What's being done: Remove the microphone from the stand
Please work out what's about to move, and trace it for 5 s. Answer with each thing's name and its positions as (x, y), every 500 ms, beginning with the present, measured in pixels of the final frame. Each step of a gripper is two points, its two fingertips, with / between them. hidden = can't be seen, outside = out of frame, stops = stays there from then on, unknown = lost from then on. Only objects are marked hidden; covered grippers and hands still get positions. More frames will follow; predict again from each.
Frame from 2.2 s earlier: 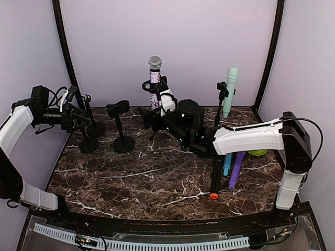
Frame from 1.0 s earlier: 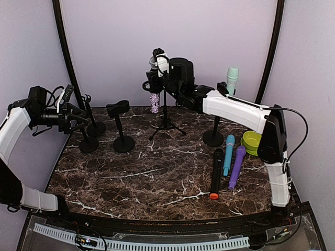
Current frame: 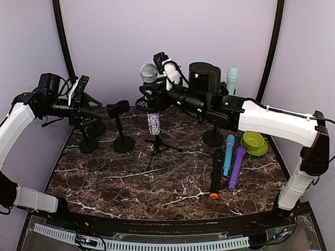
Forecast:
glittery purple microphone: (151, 99) (147, 120) (149, 121) (142, 122) (141, 115) (157, 59) (169, 46) (173, 90) (189, 158) (192, 169) (194, 170)
black tripod stand with ring mount: (155, 128) (150, 142) (151, 145) (146, 148) (142, 149) (143, 147) (133, 146) (136, 145) stops
robot's left gripper: (102, 106)/(101, 119) (119, 120)/(117, 135) (140, 119)/(140, 132) (150, 130)/(149, 133) (145, 131)/(145, 133) (143, 129)/(143, 136) (122, 124)/(124, 144) (103, 128)/(106, 149) (105, 130)/(108, 147) (107, 133)/(110, 149) (107, 133)/(111, 147)
robot's right gripper: (141, 88)/(149, 83) (135, 111)/(141, 104) (137, 111)/(143, 104) (130, 113)/(136, 105) (129, 105)/(135, 98) (148, 39)/(157, 35) (169, 23)/(177, 23) (178, 86)/(187, 87) (188, 147)/(196, 148) (192, 153)/(201, 155) (188, 151)/(205, 153)

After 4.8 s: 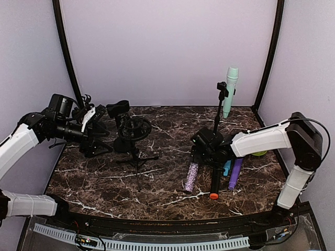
robot's left gripper: (109, 134)/(112, 149) (104, 130)/(108, 142) (103, 127)/(108, 140) (103, 127)/(107, 140) stops
robot's right gripper: (193, 155)/(210, 158) (153, 144)/(166, 144) (132, 156)/(137, 156) (133, 153)/(137, 154) (136, 152)/(137, 152) (132, 147)/(136, 148) (130, 147)/(135, 149) (132, 150)/(135, 151) stops

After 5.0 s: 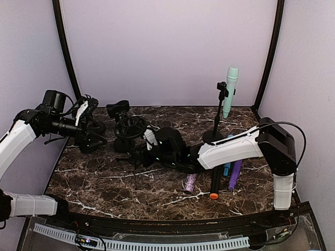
black tripod stand with ring mount: (132, 143) (135, 146) (135, 146) (134, 147) (135, 146) (138, 145) (141, 144) (139, 152) stops
robot's right gripper: (132, 151)/(136, 149) (135, 154)/(150, 145) (143, 154)/(153, 153) (136, 150)/(141, 154) (135, 149)/(137, 151) (138, 148)/(142, 148) (142, 147)/(149, 145) (146, 150)/(165, 143) (142, 153)/(158, 145) (148, 147)/(161, 141) (139, 120)/(151, 118)

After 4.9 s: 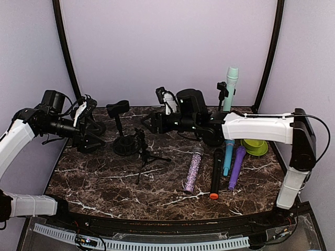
black tripod stand with ring mount: (139, 152) (139, 153) (139, 153) (139, 153) (140, 149) (144, 135) (146, 122) (145, 118) stops
robot's right gripper: (142, 122)/(154, 119) (141, 129)/(153, 126) (150, 135)/(164, 131) (146, 158)/(156, 148) (144, 150)/(147, 148) (156, 134)/(157, 134) (147, 119)/(151, 118) (146, 129)/(158, 127) (153, 132)/(162, 131) (161, 131)/(162, 131) (166, 127)/(170, 128)

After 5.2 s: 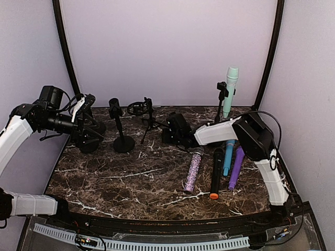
mint green microphone: (230, 92) (230, 92) (230, 92) (230, 92) (228, 89) (216, 73) (188, 87) (157, 109) (150, 123) stops
tall black round-base stand: (216, 118) (216, 118) (216, 118) (216, 118) (216, 117) (206, 103) (181, 121) (154, 148) (143, 161) stops
robot's left gripper: (99, 126)/(102, 139) (100, 126)/(102, 138) (100, 125)/(103, 138) (100, 125)/(103, 138) (100, 125)/(103, 137) (99, 124)/(102, 137) (98, 123)/(100, 138) (100, 123)/(98, 141) (121, 115)/(113, 135) (133, 118)/(126, 137) (135, 121)/(130, 136)
robot's right gripper: (163, 135)/(172, 135) (190, 118)/(209, 119) (225, 100)/(245, 101) (224, 92)/(242, 90) (224, 90)/(233, 88) (213, 73)/(222, 71) (172, 83)/(181, 79) (144, 118)/(150, 110) (137, 130)/(145, 116) (136, 132)/(143, 117) (139, 121)/(144, 112)

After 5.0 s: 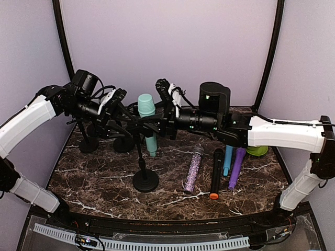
mint green microphone: (149, 124) (151, 103) (200, 78) (213, 142) (209, 146) (207, 146) (203, 152) stops
robot's left gripper: (135, 121)/(130, 136) (134, 125)/(132, 129) (135, 117)/(131, 133) (131, 111)/(128, 132) (114, 106)/(115, 125) (111, 113)/(112, 132) (110, 113)/(111, 132) (109, 112)/(110, 131) (109, 116)/(110, 134) (105, 117)/(108, 133) (105, 118)/(107, 134)
robot's right gripper: (139, 121)/(144, 112) (138, 102)/(143, 92) (203, 54)/(210, 55) (210, 129)/(218, 131) (204, 138)/(211, 140) (203, 133)/(211, 135) (203, 134)/(214, 136) (175, 133)/(183, 134) (176, 150)/(187, 150) (165, 149)/(183, 142) (138, 159)/(151, 147)

